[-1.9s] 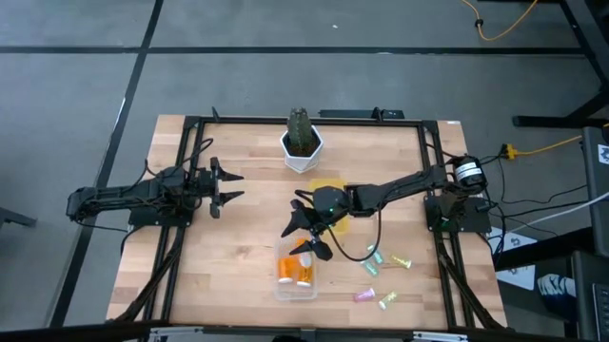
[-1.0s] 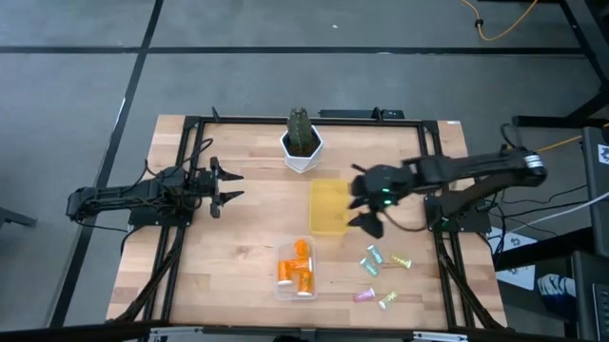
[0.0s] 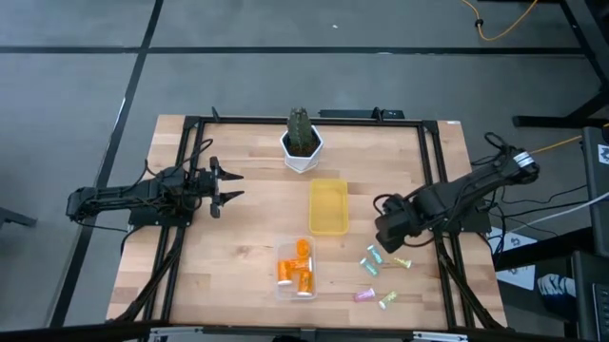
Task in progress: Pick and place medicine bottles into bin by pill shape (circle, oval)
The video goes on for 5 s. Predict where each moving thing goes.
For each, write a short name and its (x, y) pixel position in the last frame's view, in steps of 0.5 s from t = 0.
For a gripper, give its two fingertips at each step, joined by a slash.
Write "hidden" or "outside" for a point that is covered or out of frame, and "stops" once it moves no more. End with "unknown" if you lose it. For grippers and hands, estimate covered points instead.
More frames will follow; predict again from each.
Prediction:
small yellow bottle: (401, 261) (401, 261) (401, 261) (404, 260) (405, 255) (377, 229) (337, 199) (332, 205) (331, 210) stops
robot's right gripper: (396, 240)/(410, 230) (397, 260)/(409, 249) (397, 261)/(407, 250) (401, 257)/(410, 249) (401, 251)/(406, 249) (375, 234)/(380, 231) (331, 200)/(333, 194) (324, 202)/(328, 199) stops

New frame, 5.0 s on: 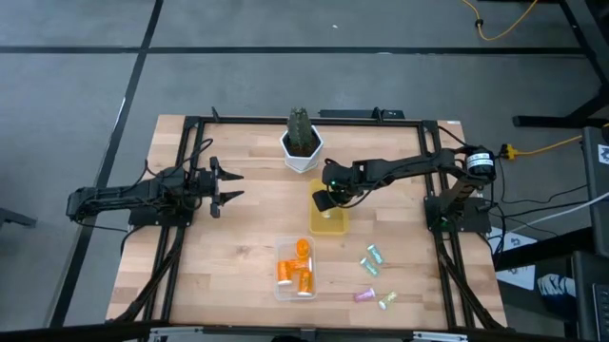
robot's right gripper: (323, 205)/(329, 203) (323, 205)/(329, 203) (323, 206)/(328, 204) (323, 206)/(328, 204) (318, 206)/(323, 204) (320, 228)/(323, 223) (337, 229)/(342, 225) (346, 235)/(357, 227) (357, 247)/(368, 238) (361, 255)/(373, 246) (371, 252)/(384, 244)

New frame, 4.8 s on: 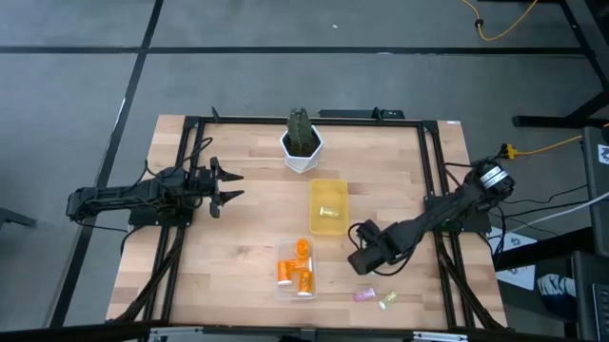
small teal bottle: hidden hidden hidden hidden hidden hidden (332, 209) (331, 206) (329, 201) (325, 206) (318, 218)
robot's right gripper: (363, 256)/(375, 247) (369, 253)/(382, 246) (374, 259)/(386, 253) (374, 256)/(382, 252) (371, 248)/(377, 245) (362, 225)/(368, 222) (340, 209)/(346, 206) (328, 214)/(334, 209) (328, 204)/(334, 200) (323, 205)/(335, 198) (324, 211)/(335, 204)

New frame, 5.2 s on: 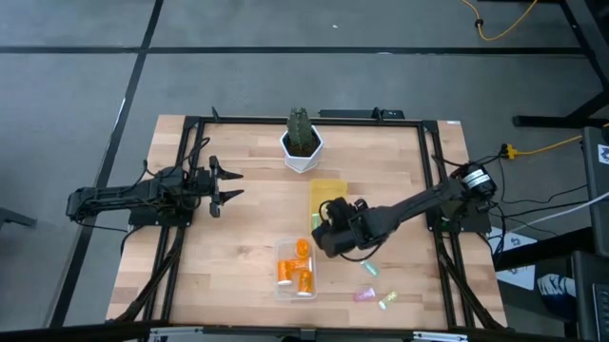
small teal bottle: (368, 267) (368, 267) hidden hidden hidden hidden hidden hidden hidden hidden (351, 243)
robot's right gripper: (323, 219)/(334, 211) (334, 258)/(343, 248) (357, 273)/(369, 265) (365, 268)/(378, 261) (365, 268)/(378, 262) (367, 271)/(379, 264) (367, 271)/(379, 264) (365, 270)/(375, 264) (365, 269)/(373, 264) (363, 266)/(369, 261) (350, 256)/(354, 250)

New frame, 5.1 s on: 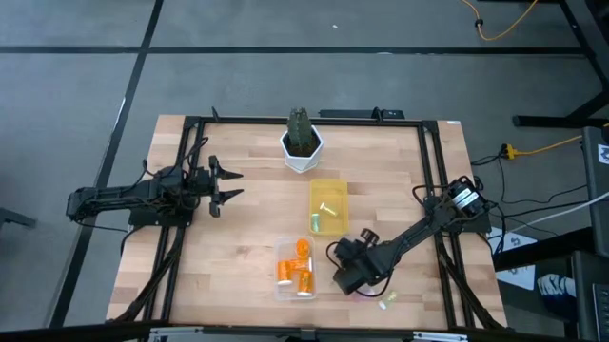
small teal bottle: (351, 243) (335, 241) (319, 239) (326, 216) (326, 212) hidden (328, 219) stops
robot's right gripper: (346, 256)/(350, 250) (332, 247)/(336, 240) (320, 243)/(323, 236) (325, 218)/(331, 212) (325, 215)/(331, 210) (323, 216)/(333, 209) (339, 239)/(347, 231) (363, 284)/(369, 274) (363, 300)/(366, 290) (370, 299)/(373, 289) (367, 295)/(368, 284)

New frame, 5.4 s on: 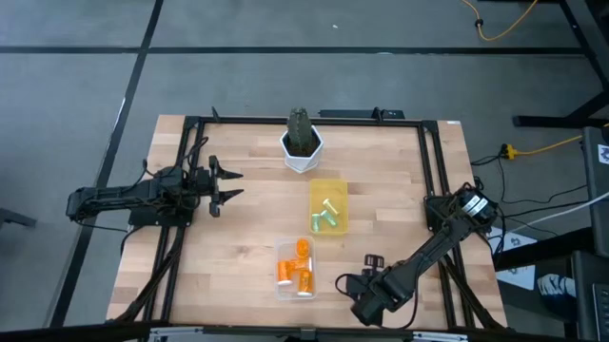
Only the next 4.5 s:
small pink bottle: hidden hidden hidden hidden hidden (337, 217) (340, 205) stops
robot's right gripper: (363, 294)/(364, 283) (359, 298)/(359, 287) (359, 302)/(357, 290) (360, 298)/(360, 287) (337, 252)/(338, 248) (334, 218)/(338, 212) (334, 221)/(341, 208) (369, 277)/(374, 262) (391, 312)/(394, 297) (392, 306)/(393, 291)

